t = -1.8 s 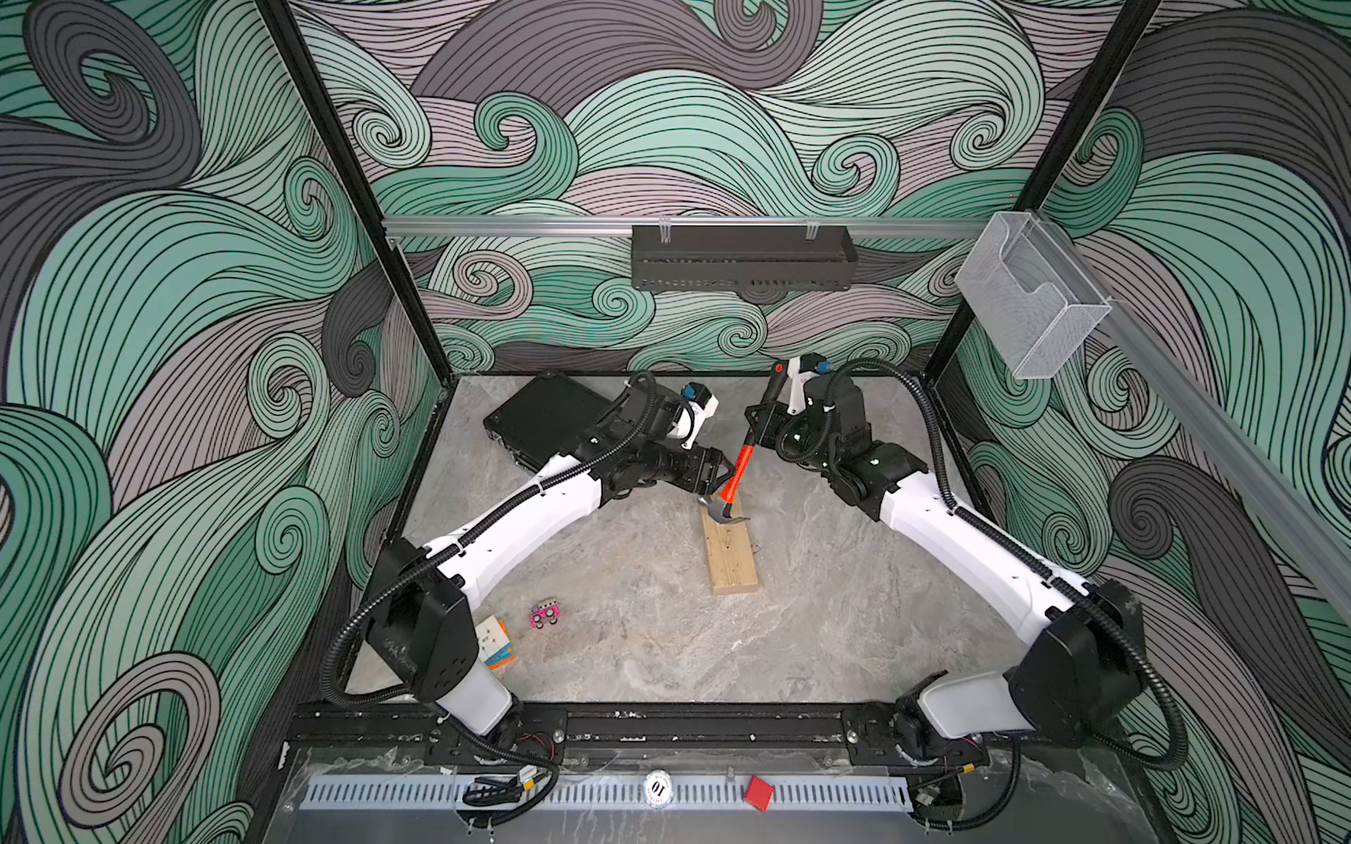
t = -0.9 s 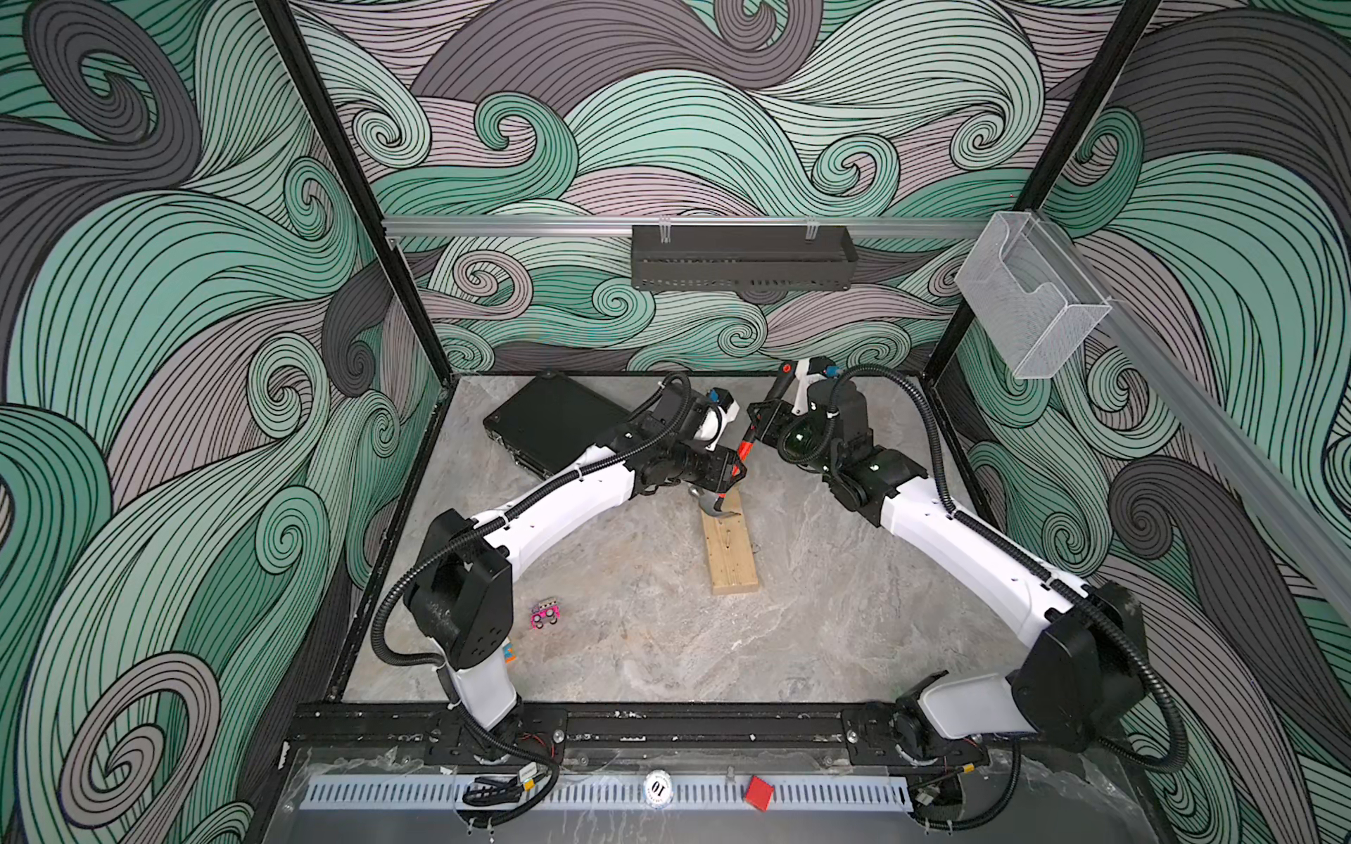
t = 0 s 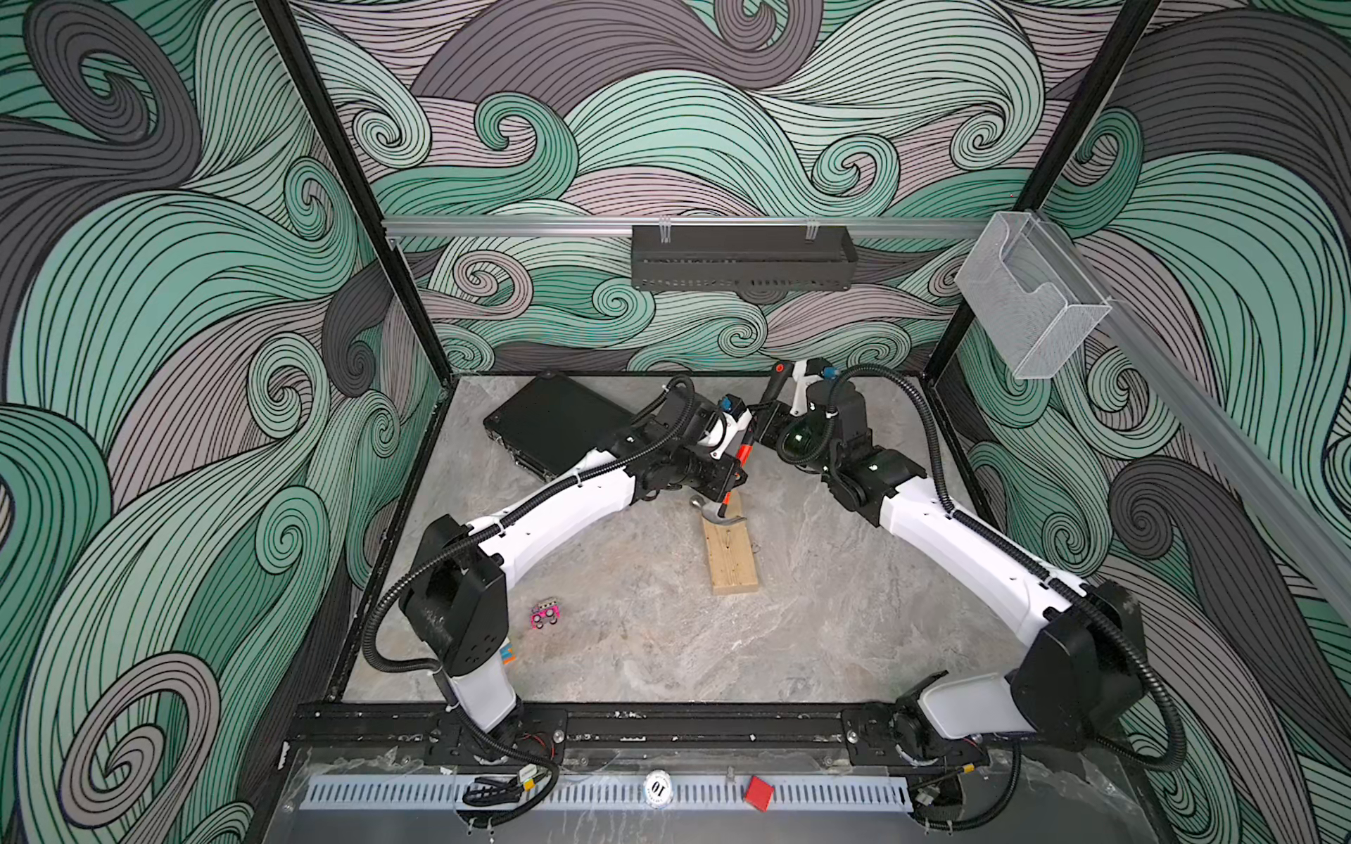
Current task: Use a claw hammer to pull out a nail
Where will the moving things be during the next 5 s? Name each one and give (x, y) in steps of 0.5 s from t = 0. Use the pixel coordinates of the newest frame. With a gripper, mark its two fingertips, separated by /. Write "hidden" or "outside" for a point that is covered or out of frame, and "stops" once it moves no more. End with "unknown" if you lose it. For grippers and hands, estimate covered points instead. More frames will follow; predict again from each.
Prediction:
claw hammer with red and black handle: (747, 443) (745, 447) (743, 451) (741, 453) (741, 455) (742, 457) (751, 462) (767, 468) (780, 472) stops
robot's left gripper: (737, 475)/(742, 477) (736, 476)/(741, 479) (734, 479)/(739, 481) (730, 485)/(735, 488) (729, 487)/(734, 490) (729, 490)/(734, 493) (726, 483)/(736, 489) (671, 444)/(697, 446) (636, 491)/(664, 483) (636, 528)/(662, 516) (644, 534)/(668, 523)
robot's right gripper: (747, 409)/(754, 413) (746, 410)/(753, 414) (743, 411)/(751, 416) (745, 403)/(757, 410) (745, 401)/(760, 410) (747, 405)/(755, 409) (752, 404)/(760, 408) (771, 416)/(780, 419) (796, 416)/(805, 419) stops

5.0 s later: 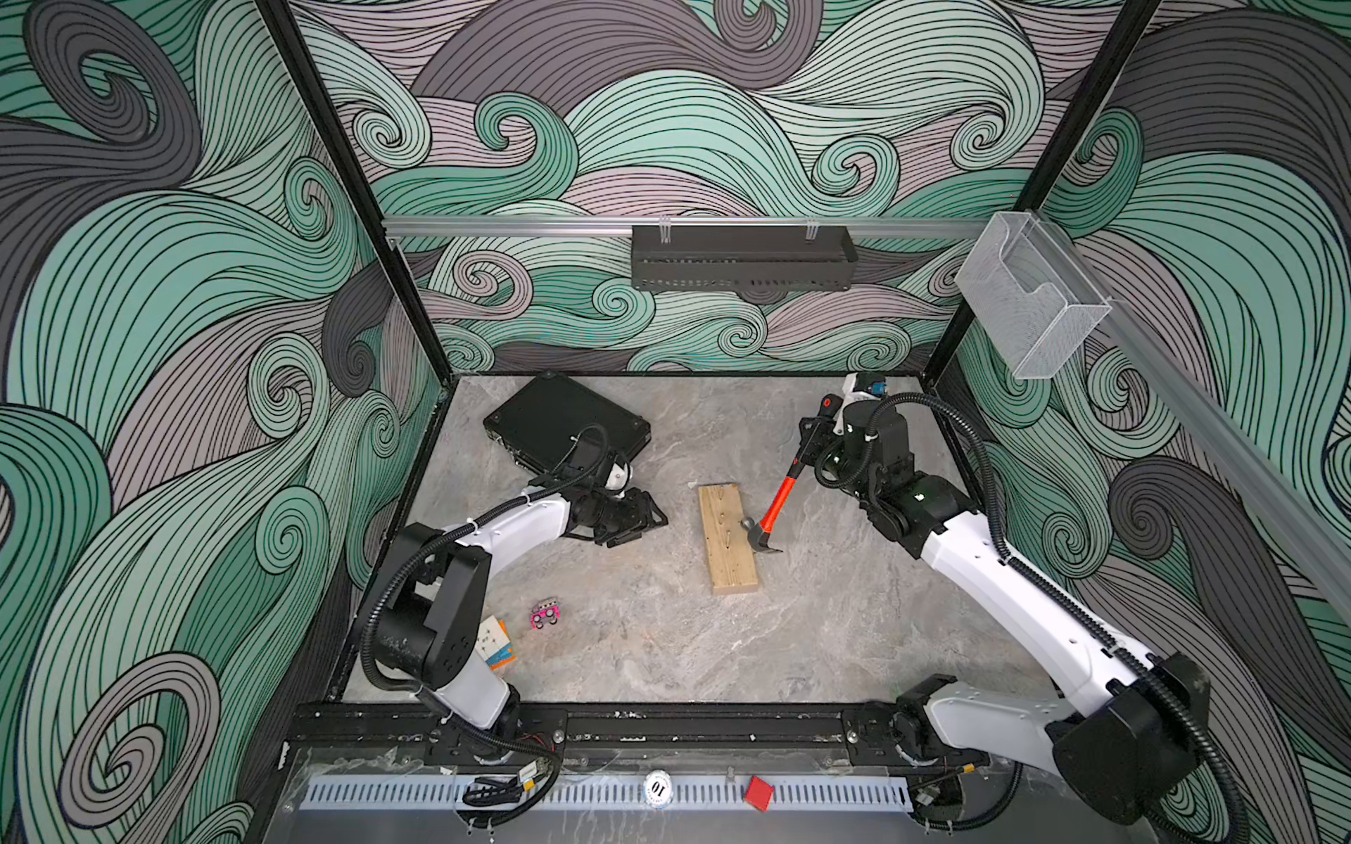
claw hammer with red and black handle: (790, 477) (790, 477) (779, 464) (764, 436) (741, 425) (716, 420) (717, 431) stops
robot's left gripper: (644, 534)/(667, 523) (650, 539)/(672, 529) (675, 534)/(696, 526) (689, 532)/(706, 526) (695, 529)/(708, 524) stops
robot's right gripper: (802, 422)/(812, 425) (801, 422)/(811, 426) (788, 412)/(797, 414) (776, 381)/(785, 383) (751, 368)/(760, 368) (715, 369)/(725, 369) (718, 377)/(728, 376) stops

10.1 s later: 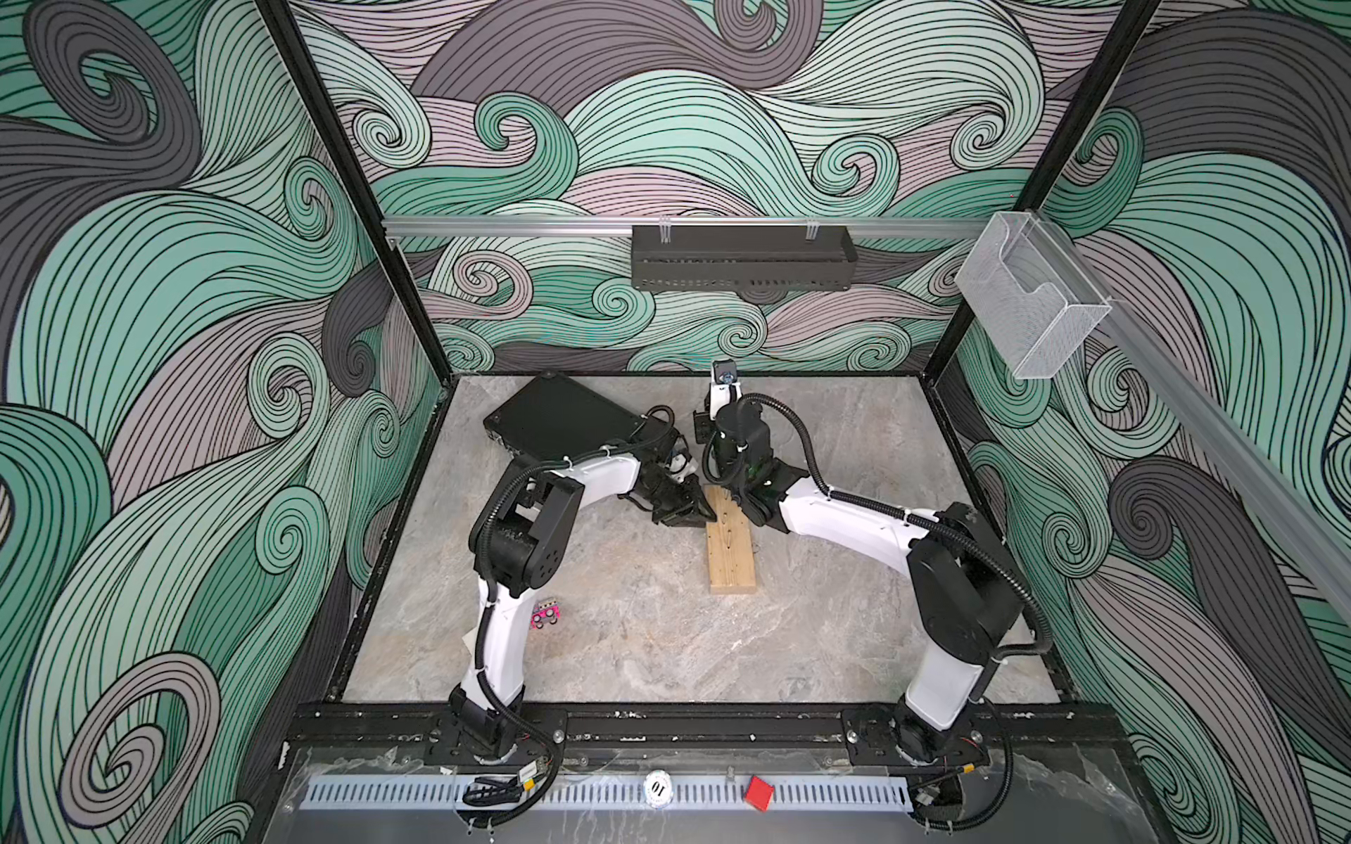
claw hammer with red and black handle: (716, 443) (720, 439) (725, 429) (726, 426) (728, 422) (728, 420) (728, 420) (728, 420) (730, 422) (732, 422) (740, 397)
small metal nail: (724, 492) (724, 491) (724, 489) (725, 488) (726, 487) (726, 487) (726, 487) (726, 487) (726, 486) (726, 485) (734, 459)
robot's right gripper: (711, 386)/(722, 384) (713, 388)/(723, 386) (721, 385)/(732, 384) (722, 382)/(732, 382) (723, 383)/(734, 383) (723, 383)/(733, 382) (724, 382)/(734, 382) (725, 382)/(735, 382) (728, 385)/(738, 385) (731, 387)/(741, 387) (742, 362)/(752, 362)

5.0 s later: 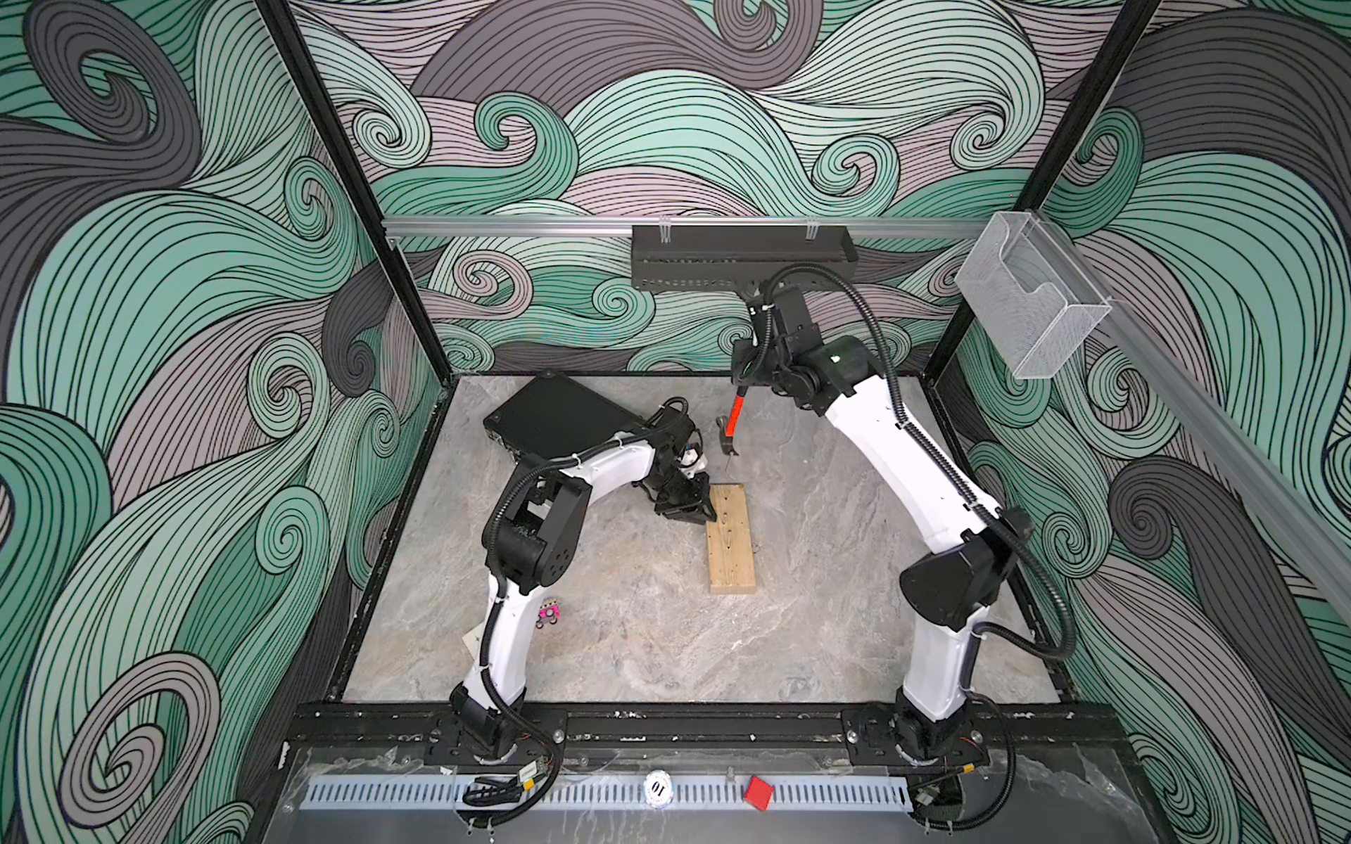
robot's left gripper: (702, 529)/(709, 527) (702, 527)/(710, 526) (686, 519)/(705, 518) (680, 485)/(715, 489) (691, 472)/(720, 477) (699, 475)/(715, 478) (705, 476)/(713, 478) (711, 475)/(712, 475) (722, 471)/(723, 471) (736, 465)/(737, 465) (722, 458)/(723, 459)

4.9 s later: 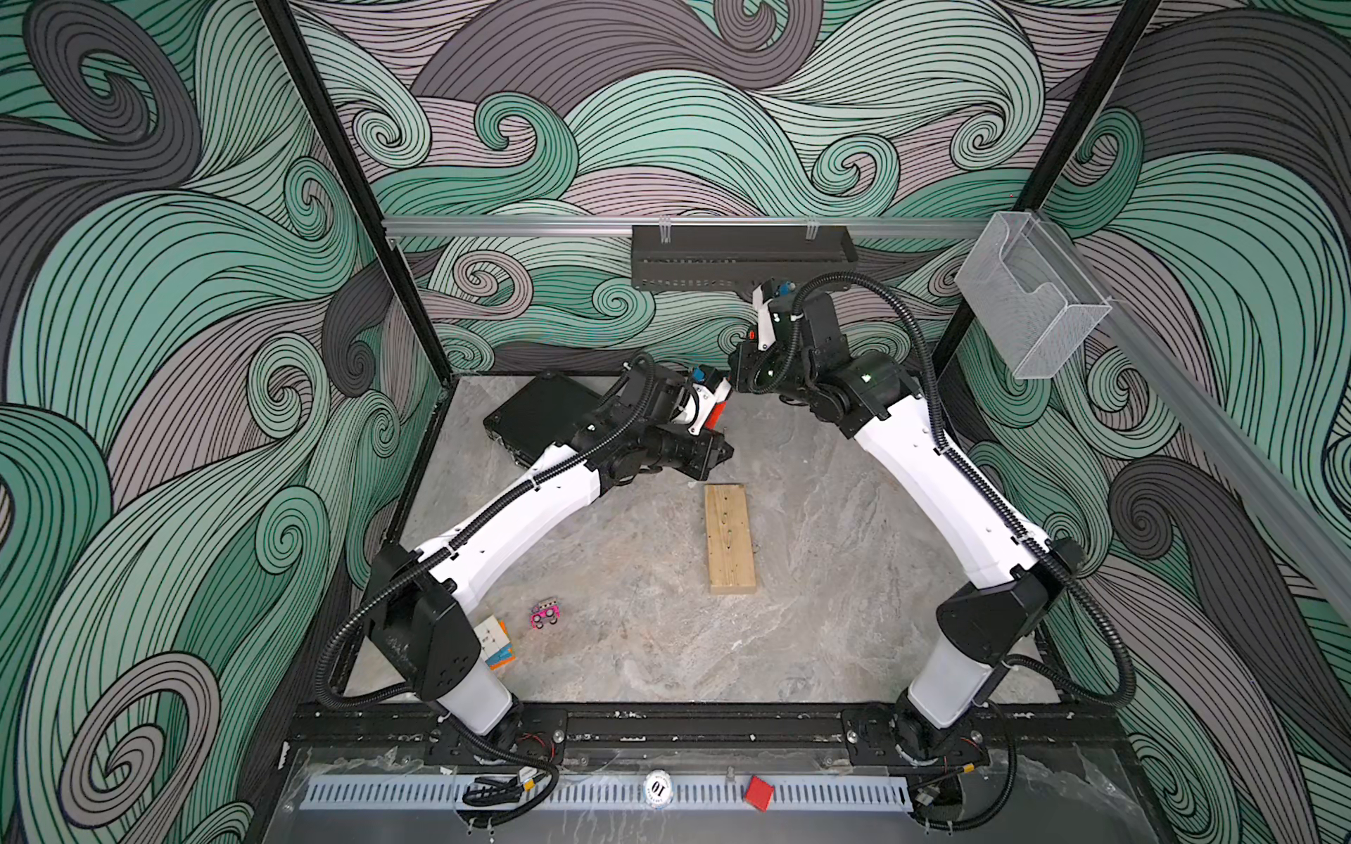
robot's left gripper: (730, 453)/(731, 453) (684, 485)/(685, 485) (652, 550)/(653, 550) (632, 597)/(633, 597) (629, 611)/(630, 611) (617, 634)/(618, 634) (614, 643)/(615, 643) stops

